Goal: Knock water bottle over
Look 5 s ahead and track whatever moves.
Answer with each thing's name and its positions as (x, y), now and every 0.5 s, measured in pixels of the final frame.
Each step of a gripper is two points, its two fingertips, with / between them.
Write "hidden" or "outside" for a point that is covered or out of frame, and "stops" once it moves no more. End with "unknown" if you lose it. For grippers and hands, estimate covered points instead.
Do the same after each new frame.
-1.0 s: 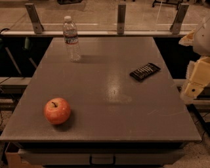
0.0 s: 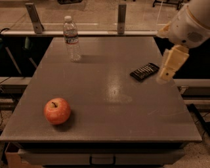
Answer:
clear plastic water bottle: (72, 40) (72, 40) (72, 40) (72, 40) (72, 40) (72, 40) (71, 40) (67, 40) (71, 37) (82, 34) (91, 37)
robot gripper with yellow fingers: (161, 82)/(159, 77) (143, 74)/(142, 70) (125, 67)/(124, 63) (108, 60)/(107, 57) (92, 56)/(91, 52) (76, 53)/(76, 48) (61, 51)/(63, 43) (61, 45)/(63, 39) (65, 40)/(67, 35) (76, 38)/(76, 34) (86, 42)/(86, 37)

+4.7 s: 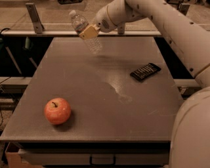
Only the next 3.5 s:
clear plastic water bottle: (86, 33) (93, 39) (92, 46) (89, 53) (88, 59) (87, 65) (89, 70) (90, 71)
robot gripper with yellow fingers: (80, 37)/(80, 33) (90, 44)/(89, 39) (91, 52)/(90, 46) (89, 60)/(87, 53) (90, 66)/(86, 57) (91, 73)/(85, 61) (93, 73)/(87, 62) (102, 65)/(100, 57)

